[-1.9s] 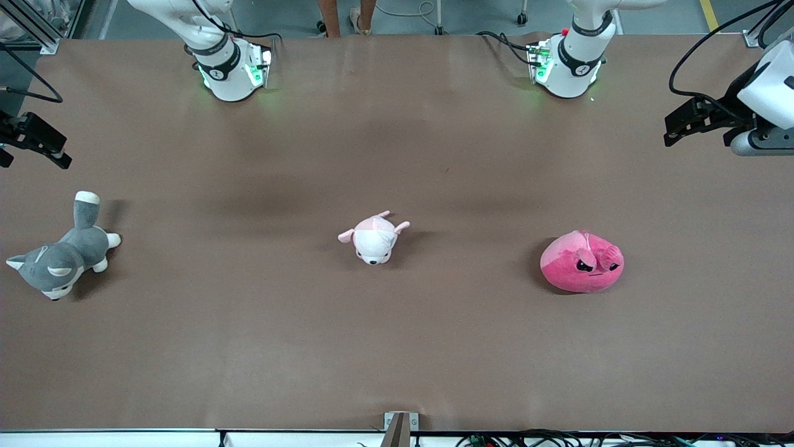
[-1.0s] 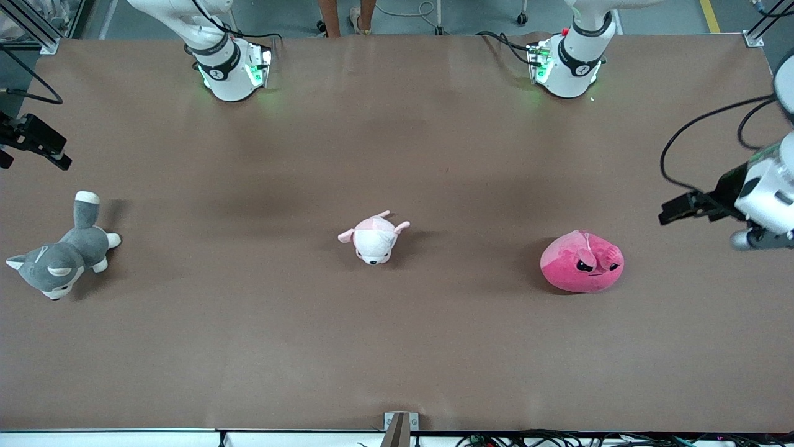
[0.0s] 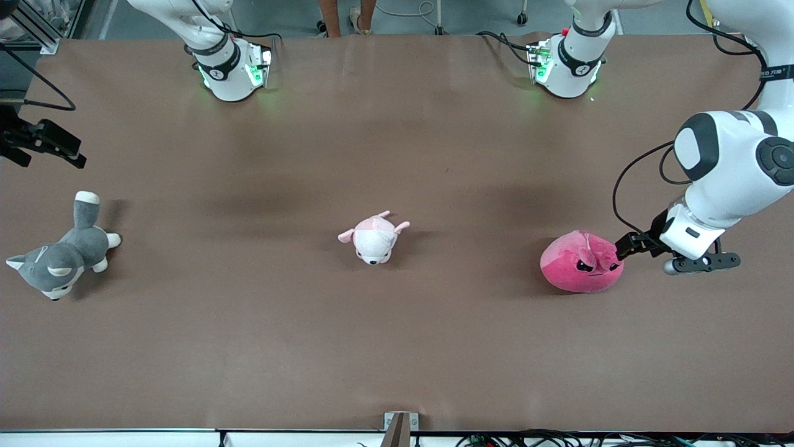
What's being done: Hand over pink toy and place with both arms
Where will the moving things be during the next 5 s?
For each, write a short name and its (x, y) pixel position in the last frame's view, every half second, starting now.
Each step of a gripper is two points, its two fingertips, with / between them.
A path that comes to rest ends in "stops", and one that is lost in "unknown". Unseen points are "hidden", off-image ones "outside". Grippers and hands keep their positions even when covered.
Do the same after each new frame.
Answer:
round bright pink plush toy: (582, 262) (582, 262) (582, 262) (583, 274) (529, 247) (456, 208) (401, 189) (364, 192) (350, 193) stops
robot's left gripper: (620, 257)/(651, 254) (610, 259)/(637, 256) (611, 259)/(622, 258) (604, 263)/(608, 263) (562, 242)/(566, 242) (481, 194)/(485, 194) (407, 156)/(411, 156) (357, 165)/(360, 164) (349, 166)/(353, 165) stops
robot's right gripper: (30, 163)/(81, 164) (41, 153)/(95, 151) (55, 145)/(109, 140) (114, 143)/(157, 129) (194, 154)/(221, 134) (230, 162)/(252, 144) (245, 154)/(267, 135) (284, 146)/(307, 128) (298, 164)/(321, 149) (300, 173)/(323, 160) (306, 174)/(328, 162)

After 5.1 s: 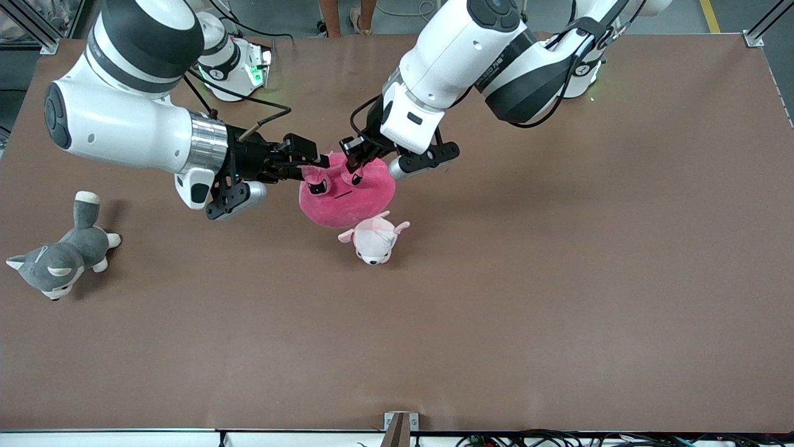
round bright pink plush toy: (347, 191) (349, 191) (354, 189) (351, 191) (300, 209) (242, 228) (205, 245) (190, 259) (187, 262) (190, 260) (197, 257)
robot's left gripper: (349, 169)/(353, 168) (350, 170)/(353, 169) (350, 170)/(353, 169) (349, 170)/(354, 169) (349, 186)/(384, 179) (451, 241)/(495, 230) (556, 258)/(603, 253) (628, 224)/(682, 220) (648, 195)/(703, 193) (647, 168)/(699, 168) (651, 152)/(701, 152)
robot's right gripper: (306, 174)/(328, 162) (307, 181)/(325, 172) (313, 181)/(320, 177) (312, 182)/(315, 181) (305, 182)/(308, 180) (215, 212)/(218, 211) (174, 233)/(176, 232) (156, 254)/(158, 253) (153, 255)/(155, 254) (161, 252)/(163, 251) (169, 250)/(171, 249)

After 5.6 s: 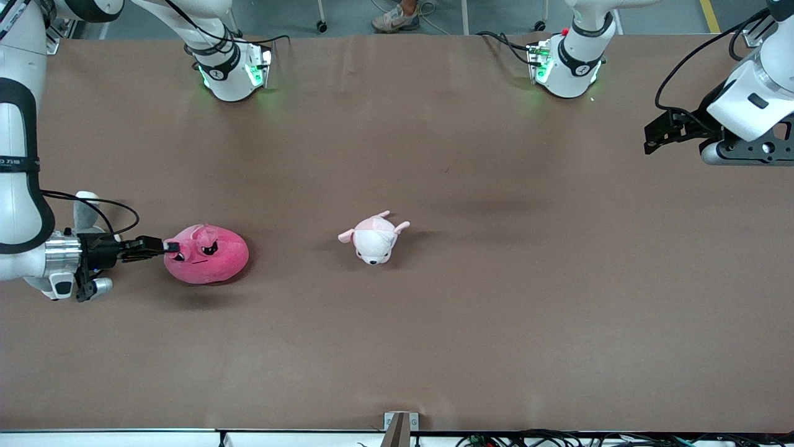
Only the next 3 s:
robot's left gripper: (647, 150)/(698, 152) (635, 151)/(686, 153) (630, 150)/(681, 154) (632, 150)/(683, 153) (640, 151)/(691, 153) (651, 146)/(703, 148) (654, 145)/(706, 147)
robot's right gripper: (175, 248)/(177, 247) (149, 258)/(164, 250) (98, 249)/(128, 239) (43, 235)/(89, 227) (2, 228)/(56, 228) outside/(44, 207) (4, 180)/(57, 182)

